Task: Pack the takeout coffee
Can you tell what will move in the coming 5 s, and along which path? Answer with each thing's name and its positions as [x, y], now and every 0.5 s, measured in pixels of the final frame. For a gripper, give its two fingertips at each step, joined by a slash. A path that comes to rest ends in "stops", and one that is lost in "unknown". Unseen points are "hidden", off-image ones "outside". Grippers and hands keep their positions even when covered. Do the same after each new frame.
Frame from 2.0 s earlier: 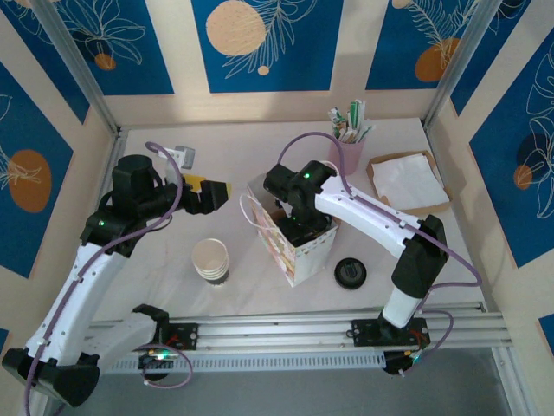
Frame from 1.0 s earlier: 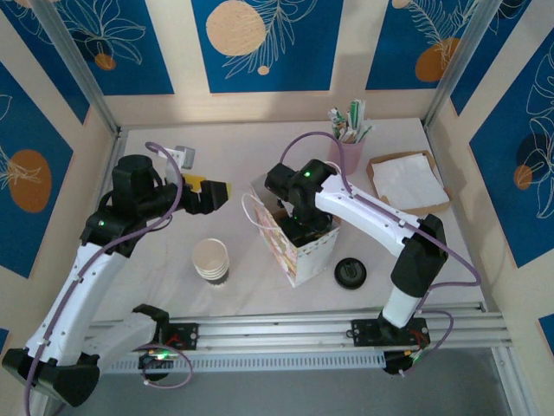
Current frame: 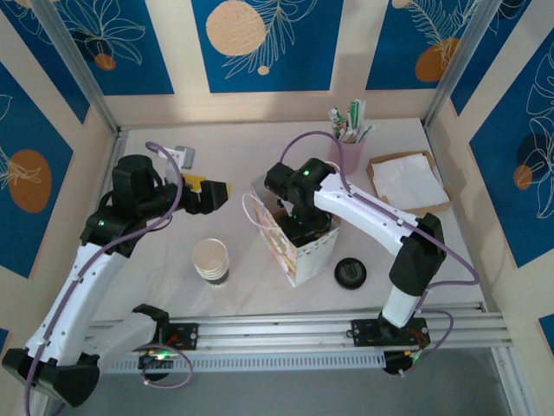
robot's left gripper: [207, 180]/[230, 186] [207, 180]/[230, 186] [207, 180]/[230, 186] [199, 179]/[224, 186] stops

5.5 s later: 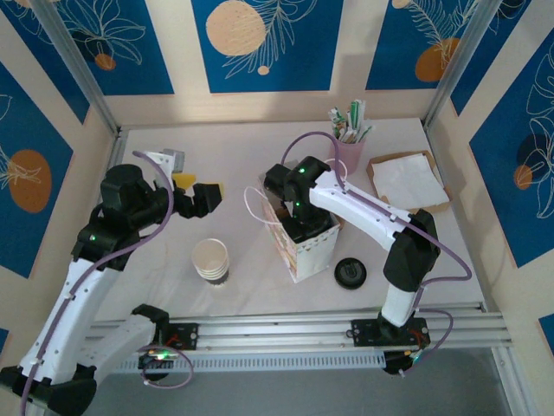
patterned paper bag: [298, 222] [301, 217] [301, 216] [301, 215] [301, 214] [301, 212] [302, 213] [302, 214] [303, 214] stops
robot's right gripper: [299, 246]/[318, 237] [302, 247]/[321, 238] [302, 247]/[321, 238] [302, 246]/[321, 238] [302, 246]/[321, 237] [302, 245]/[321, 236] [301, 245]/[322, 236] [300, 245]/[324, 235] [300, 244]/[325, 232] [299, 243]/[326, 231] [298, 241]/[328, 228]

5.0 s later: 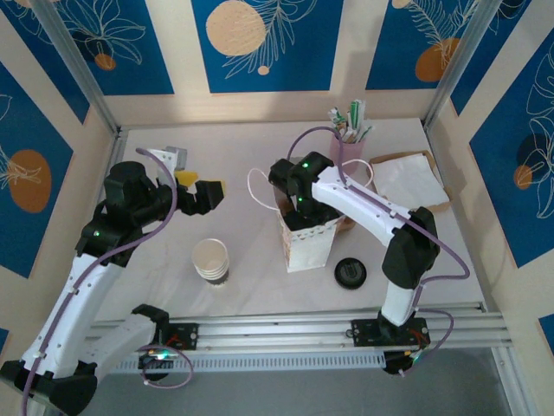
robot's right gripper: [298, 241]/[328, 228] [296, 237]/[328, 224] [296, 235]/[328, 223] [296, 232]/[329, 220] [296, 229]/[330, 217] [296, 226]/[330, 214] [296, 222]/[329, 210] [298, 210]/[332, 199] [301, 204]/[335, 194] [311, 199]/[346, 190] [325, 192]/[359, 187]

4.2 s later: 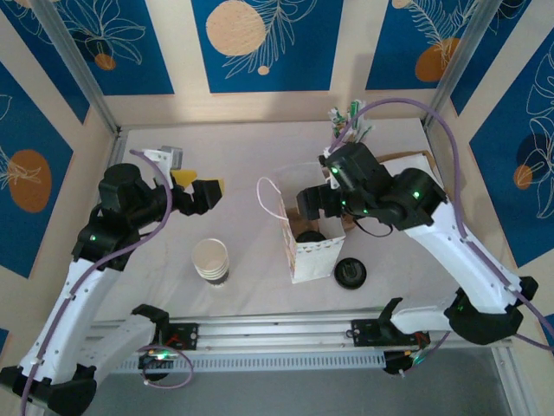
robot's left gripper: [197, 174]/[222, 181] [201, 175]/[224, 183] [201, 175]/[224, 183] [201, 175]/[224, 183] [201, 175]/[224, 182] [202, 177]/[227, 182] [196, 183]/[223, 182] [193, 186]/[219, 179] [212, 171]/[231, 164] [240, 149]/[251, 145] [243, 151]/[253, 148]
robot's right gripper: [305, 202]/[339, 192] [317, 197]/[351, 189] [326, 192]/[360, 188] [338, 190]/[372, 190] [340, 189]/[372, 191] [350, 183]/[381, 189] [368, 181]/[398, 196] [375, 180]/[402, 199] [381, 156]/[398, 169] [369, 128]/[380, 133] [373, 124]/[378, 126]

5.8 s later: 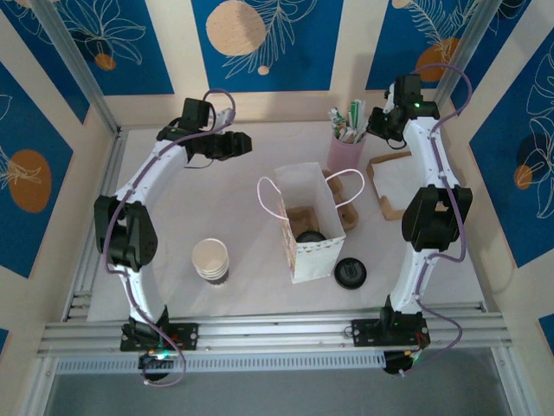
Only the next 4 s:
white wrapped straw: [357, 141] [359, 140] [364, 135] [361, 127] [333, 154] [318, 186] [311, 213] [313, 234] [313, 235]
robot's left gripper: [244, 152]/[254, 149] [242, 147]/[253, 144] [228, 134]/[247, 132] [232, 136]/[254, 140] [238, 143]/[261, 151] [244, 147]/[267, 154] [249, 151]/[271, 158] [255, 155]/[278, 163] [268, 132]/[291, 140]
robot's right gripper: [372, 129]/[374, 129] [382, 121]/[382, 121] [396, 105]/[397, 105] [395, 112]/[396, 112] [360, 142]/[361, 142] [331, 167]/[332, 167] [304, 182]/[309, 180] [299, 177]/[318, 172] [357, 154]/[381, 159]

